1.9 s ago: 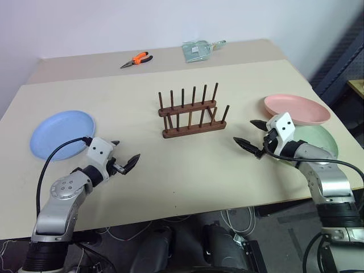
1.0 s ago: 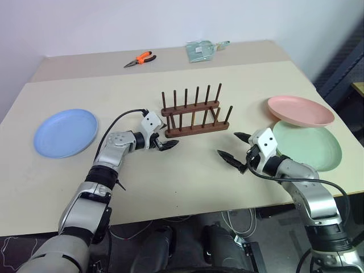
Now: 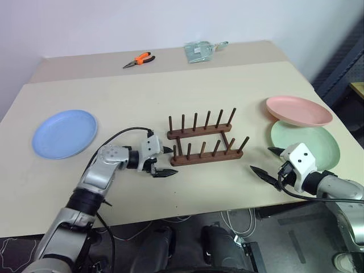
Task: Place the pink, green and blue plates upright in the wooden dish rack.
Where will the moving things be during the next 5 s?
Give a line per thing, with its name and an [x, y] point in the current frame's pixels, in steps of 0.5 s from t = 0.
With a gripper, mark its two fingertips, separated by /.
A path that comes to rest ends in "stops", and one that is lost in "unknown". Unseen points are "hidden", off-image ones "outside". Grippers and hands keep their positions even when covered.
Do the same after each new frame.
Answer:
wooden dish rack: [206, 140] [210, 141] [209, 128] [208, 120] stops
pink plate: [301, 111] [305, 114] [305, 114] [305, 114] [305, 114] [307, 115] [306, 114] [306, 113] [307, 105] [260, 62] [252, 77]
green plate: [307, 145] [311, 148] [311, 148] [311, 148] [311, 148] [314, 149] [314, 149] [313, 149] [313, 149] [311, 148] [310, 147]
left gripper: [173, 151]/[179, 172] [175, 174]/[176, 177] [176, 154]/[178, 156] [179, 146]/[182, 148] [192, 153]/[194, 155] [192, 156]/[194, 159] [193, 157]/[195, 159] [197, 156]/[199, 159] [196, 158]/[198, 161] [192, 147]/[194, 150] [189, 147]/[191, 150]
right gripper: [250, 165]/[267, 148] [232, 167]/[234, 165] [228, 153]/[230, 152] [240, 150]/[255, 139] [271, 158]/[285, 155] [282, 155]/[288, 150] [275, 149]/[287, 138] [292, 132]/[298, 122] [299, 121]/[302, 116] [254, 84]/[258, 84] [245, 88]/[252, 87]

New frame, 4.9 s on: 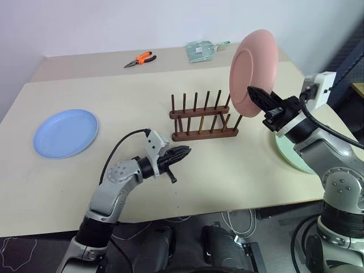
pink plate: [254, 73] [244, 90] [238, 100] stops
green plate: [310, 147] [310, 147] [310, 142] [312, 117] [313, 92] [279, 49] [212, 76] [207, 72] [208, 94] [208, 100] [209, 100]
blue plate: [67, 133] [67, 133] [67, 133] [67, 133] [67, 133] [65, 134] [63, 135] [63, 135] [63, 135] [63, 135] [74, 120]
left gripper: [189, 147]/[191, 150] [190, 148]/[191, 151] [190, 149]/[192, 152] [192, 151]/[194, 154] [194, 153]/[195, 156] [186, 151]/[187, 154] [176, 151]/[177, 154] [173, 152]/[175, 155] [174, 153]/[176, 156] [154, 136]/[170, 149] [125, 121]/[139, 132]
right gripper: [247, 87]/[252, 86] [237, 94]/[251, 89] [239, 95]/[257, 89] [262, 98]/[274, 93] [284, 100]/[290, 98] [263, 58]/[267, 56] [207, 68]/[210, 68] [206, 60]/[209, 59] [206, 73]/[208, 72] [202, 67]/[226, 48] [190, 82]/[212, 55]

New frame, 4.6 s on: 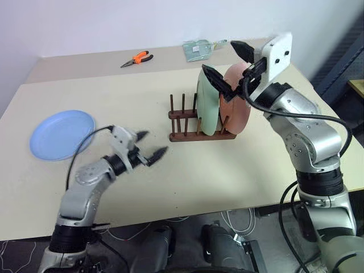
blue plate: [63, 135] [77, 116] [92, 98] [127, 61] [146, 56] [152, 49] [163, 44] [172, 74] [175, 98] [176, 101] [182, 102]
left gripper: [149, 132]/[168, 147] [118, 118]/[132, 128] [88, 104]/[95, 110] [93, 65]/[97, 67] [113, 55]/[117, 55] [75, 65]/[91, 54] [112, 124]/[131, 129] [140, 135]/[157, 144] [144, 134]/[160, 144] [146, 135]/[163, 145] [134, 135]/[151, 144]
right gripper: [202, 65]/[230, 42] [187, 87]/[208, 58] [171, 109]/[186, 75] [159, 118]/[165, 85] [160, 98]/[163, 87] [157, 84]/[159, 82] [158, 66]/[163, 63] [165, 84]/[170, 82] [164, 88]/[179, 86] [164, 67]/[180, 59] [253, 60]/[271, 48]

